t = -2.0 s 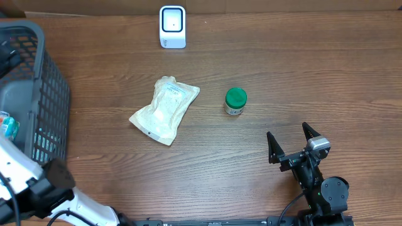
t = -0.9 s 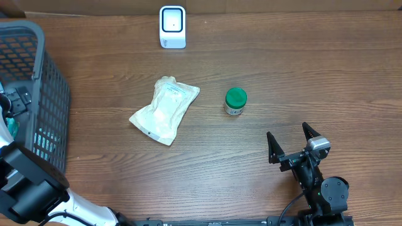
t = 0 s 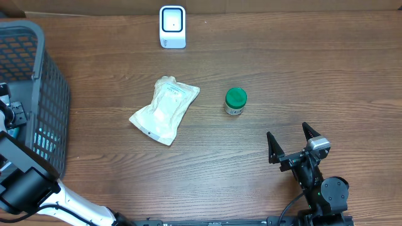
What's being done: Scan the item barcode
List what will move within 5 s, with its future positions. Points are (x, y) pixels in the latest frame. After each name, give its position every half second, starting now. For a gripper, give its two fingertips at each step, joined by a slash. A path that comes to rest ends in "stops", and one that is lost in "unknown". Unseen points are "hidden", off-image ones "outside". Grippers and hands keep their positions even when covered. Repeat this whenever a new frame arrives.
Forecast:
small teal tissue pack: (11, 130) (17, 134) (18, 136) (7, 129) hidden (119, 69) (182, 98) (205, 110) (212, 119) stops
robot's left gripper: (6, 123)/(21, 119) (11, 129)/(29, 124) (20, 128)/(21, 128) (9, 123)/(10, 122) outside (128, 64)/(129, 64) (186, 87)/(187, 87) (210, 102)/(211, 102) (202, 108)/(228, 107) (174, 59)/(209, 61) (6, 83)/(41, 57)

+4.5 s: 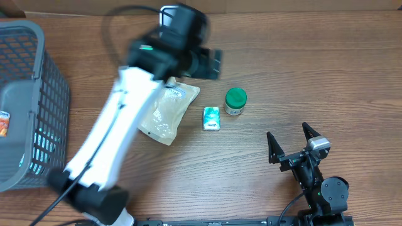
small orange tissue pack: (1, 124) (1, 124) (1, 124) (1, 124) (2, 124) (4, 119) (6, 108) (79, 83) (156, 88) (192, 112) (192, 120)
robot's left gripper: (182, 63)/(216, 65) (15, 78)/(52, 54) outside/(10, 96) outside/(21, 105) outside/(15, 109) (2, 118)/(4, 117) outside (24, 45)/(24, 45) (166, 90)/(166, 90) (193, 107)/(193, 107) (182, 112)/(208, 109)

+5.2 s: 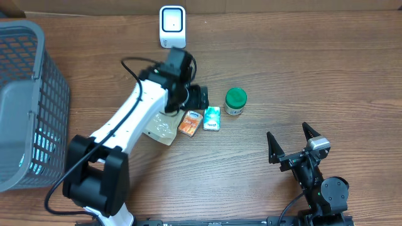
teal wipes packet: (39, 151) (39, 151) (39, 151) (39, 151) (39, 151) (32, 147) (24, 142) (15, 121) (34, 118) (43, 119) (43, 119)
robot's left gripper: (182, 103)/(206, 100) (84, 66)/(118, 54) outside/(11, 90) (11, 138)/(34, 116) (25, 150)/(48, 133) (37, 142)/(37, 141) (17, 129)/(17, 129) (3, 112)/(3, 112) outside/(13, 103) (6, 125)/(28, 110) (30, 128)/(53, 113)

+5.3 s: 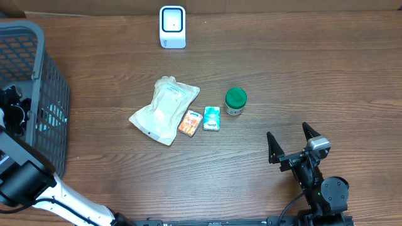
small teal tissue pack: (212, 119) (212, 119) (212, 119) (212, 119) (212, 119) (214, 119) (220, 121) (224, 122) stops
small orange tissue pack: (190, 123) (190, 123) (190, 123) (190, 123) (190, 123) (193, 124) (200, 126) (205, 128) stops
teal wipes packet: (43, 119) (33, 108) (33, 74) (80, 55) (117, 77) (145, 95) (155, 105) (157, 109) (147, 105) stops
beige plastic pouch: (165, 110) (165, 110) (165, 110) (165, 110) (165, 110) (168, 112) (177, 116) (183, 119) stops
robot's left gripper: (35, 123)/(48, 115) (41, 123)/(42, 122) outside (94, 59)/(95, 58) (133, 84)/(134, 84) (131, 102)/(132, 101) (140, 112)/(141, 112) (148, 112)/(149, 112) (130, 112)/(145, 98) (129, 96)/(154, 85) (60, 73)/(98, 64)

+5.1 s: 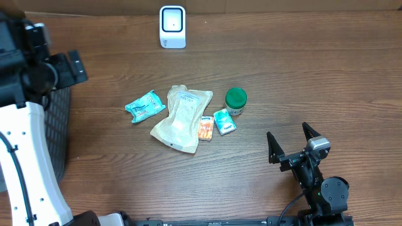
robot's left gripper: (43, 78)/(82, 66) (34, 81)/(74, 68) stops
robot's right gripper: (271, 134)/(302, 124) (271, 134)/(302, 124) (271, 134)/(302, 124) (273, 132)/(305, 123) (271, 131)/(303, 119) (271, 104)/(305, 93) (250, 87)/(277, 75) (227, 109)/(245, 91) (230, 105)/(248, 88) (231, 96)/(242, 89) (230, 91)/(244, 92)

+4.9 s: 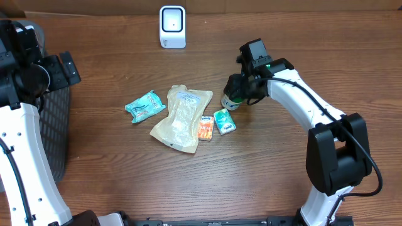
jar with green lid: (233, 97) (234, 97) (234, 97) (234, 97) (234, 97) (235, 98) (232, 93) (225, 82) (218, 68) (205, 44) (192, 20)
robot's right gripper: (230, 92)/(244, 92) (225, 82)/(248, 87) (218, 78)/(245, 79) (224, 86)/(249, 82) (226, 95)/(247, 90) (228, 93)/(245, 89) (216, 90)/(231, 87) (217, 73)/(224, 73) (224, 72)/(228, 69) (196, 62)/(212, 53) (186, 30)/(203, 18)

